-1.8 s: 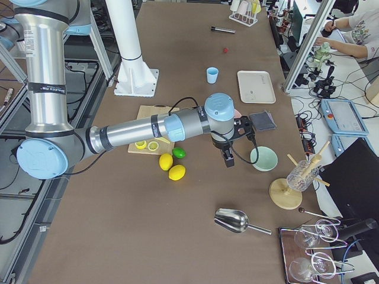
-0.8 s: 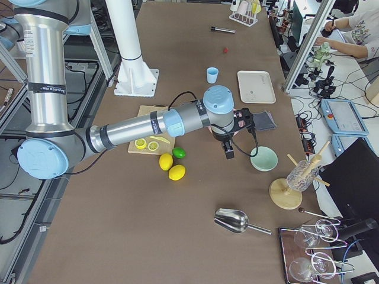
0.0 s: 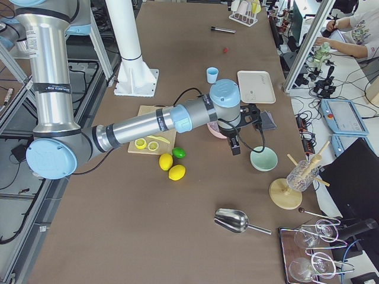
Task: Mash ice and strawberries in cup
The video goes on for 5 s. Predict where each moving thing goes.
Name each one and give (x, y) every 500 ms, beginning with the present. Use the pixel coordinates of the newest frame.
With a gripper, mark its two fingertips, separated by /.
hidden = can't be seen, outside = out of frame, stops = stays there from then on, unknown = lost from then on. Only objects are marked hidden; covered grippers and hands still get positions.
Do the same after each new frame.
robot's right gripper: (229, 133)/(235, 152) (239, 119)/(245, 137) (237, 97)/(240, 111) (226, 99)/(229, 111) (221, 106)/(223, 117) (221, 110)/(223, 120) (219, 111)/(221, 120) (218, 112)/(220, 121) stops

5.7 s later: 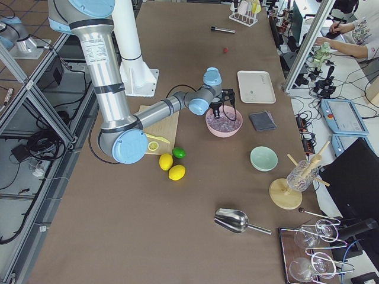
clear ice cube: (217, 119) (221, 112) (225, 104) (226, 93) (224, 79) (222, 64) (220, 64) (217, 67) (216, 68) hidden hidden
robot's right gripper: (216, 114)/(217, 118) (217, 112)/(218, 117) (223, 106)/(223, 111) (229, 81)/(229, 85) (226, 58)/(226, 62) (222, 57)/(222, 61) (218, 63)/(219, 66) (215, 65)/(216, 68) (216, 65)/(216, 68) (216, 64)/(216, 68) (218, 57)/(220, 67)

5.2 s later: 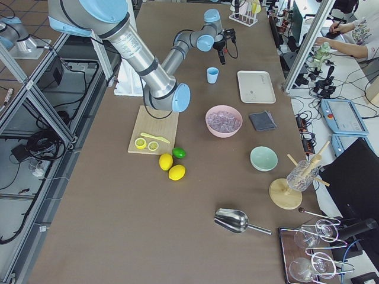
robot's left gripper: (237, 13)/(236, 18) (236, 14)/(236, 19) (236, 17)/(236, 22) (236, 18)/(236, 23) (236, 18)/(236, 23) stops
robot's right gripper: (221, 54)/(223, 64) (232, 66)/(236, 78) (232, 105)/(241, 117) (227, 114)/(235, 124) (224, 120)/(229, 128) (223, 121)/(228, 129) (223, 122)/(227, 129) (222, 120)/(227, 128) (220, 122)/(225, 129) (219, 123)/(223, 130) (218, 124)/(222, 130)

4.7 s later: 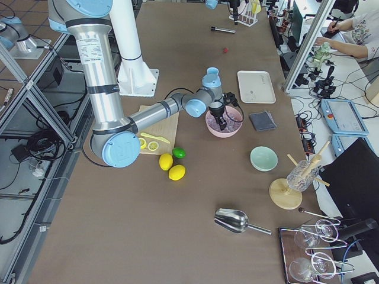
clear ice cube: (222, 129) (222, 129) (222, 129) (222, 128) (223, 128) (223, 118) (224, 93) (220, 70) (213, 59) (213, 62) (214, 66)
robot's right gripper: (219, 124)/(222, 130) (218, 124)/(222, 130) (218, 125)/(221, 131) (219, 126)/(221, 130) (219, 126)/(221, 130) (223, 122)/(225, 125) (228, 98)/(229, 101) (219, 64)/(220, 67) (213, 55)/(213, 58) (213, 60)/(213, 62) (214, 64)/(214, 66)

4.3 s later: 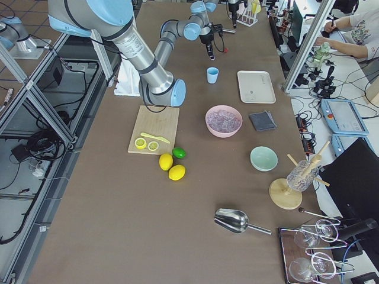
robot's right gripper: (213, 59)/(213, 62) (213, 62)/(214, 64) (214, 65)/(214, 68) (214, 63)/(215, 69) (215, 65)/(220, 72) (216, 84)/(225, 90) (219, 104)/(233, 109) (216, 119)/(230, 125) (215, 125)/(228, 131) stops

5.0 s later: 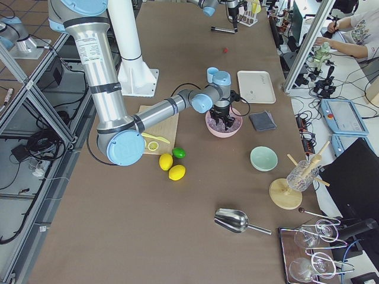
clear ice cube: (217, 128) (217, 128) (217, 128) (217, 128) (217, 128) (217, 129) (217, 130) (217, 128) (219, 120) (221, 105) (221, 82)
robot's right gripper: (218, 125)/(226, 129) (217, 126)/(226, 130) (215, 126)/(225, 131) (214, 126)/(225, 131) (213, 126)/(225, 131) (212, 128)/(224, 133) (213, 131)/(223, 134) (216, 131)/(221, 133) (217, 128)/(221, 129) (221, 104)/(224, 106) (220, 69)/(222, 72)

